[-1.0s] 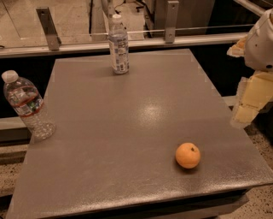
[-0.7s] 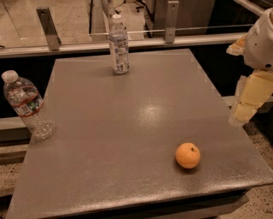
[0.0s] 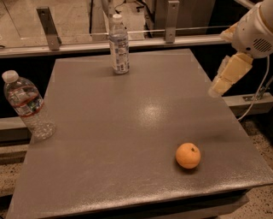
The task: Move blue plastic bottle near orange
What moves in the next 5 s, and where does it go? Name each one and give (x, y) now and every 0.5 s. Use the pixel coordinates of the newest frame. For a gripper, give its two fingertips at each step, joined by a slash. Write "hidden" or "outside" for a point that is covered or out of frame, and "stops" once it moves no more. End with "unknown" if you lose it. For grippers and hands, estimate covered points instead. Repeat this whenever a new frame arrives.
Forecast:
clear plastic bottle with blue label: (119, 47) (119, 47) (119, 47) (119, 47) (119, 47) (119, 47) (119, 47) (119, 46) (123, 44) (130, 38) (140, 39)
robot gripper with yellow fingers: (212, 93)/(221, 36) (197, 75)/(213, 27) (186, 67)/(207, 25) (168, 64)/(191, 28) (138, 59)/(162, 31) (120, 61)/(143, 33) (110, 61)/(128, 34) (109, 55)/(117, 40) (113, 51)/(116, 40) (120, 47)/(124, 37) (130, 50)/(134, 39)

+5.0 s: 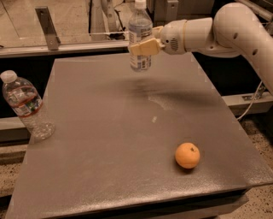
clear plastic bottle with blue label: (140, 39) (151, 50) (154, 57) (158, 68) (164, 80) (169, 92) (174, 102) (177, 109) (178, 113) stops
robot gripper with yellow fingers: (130, 50)/(134, 39) (141, 61)/(145, 49) (144, 69)/(148, 55) (149, 81)/(153, 66) (155, 95)/(159, 77) (161, 109)/(164, 89) (165, 120)/(169, 98) (169, 127)/(172, 105) (171, 130)/(174, 109) (176, 138)/(176, 100) (193, 144)/(182, 86)

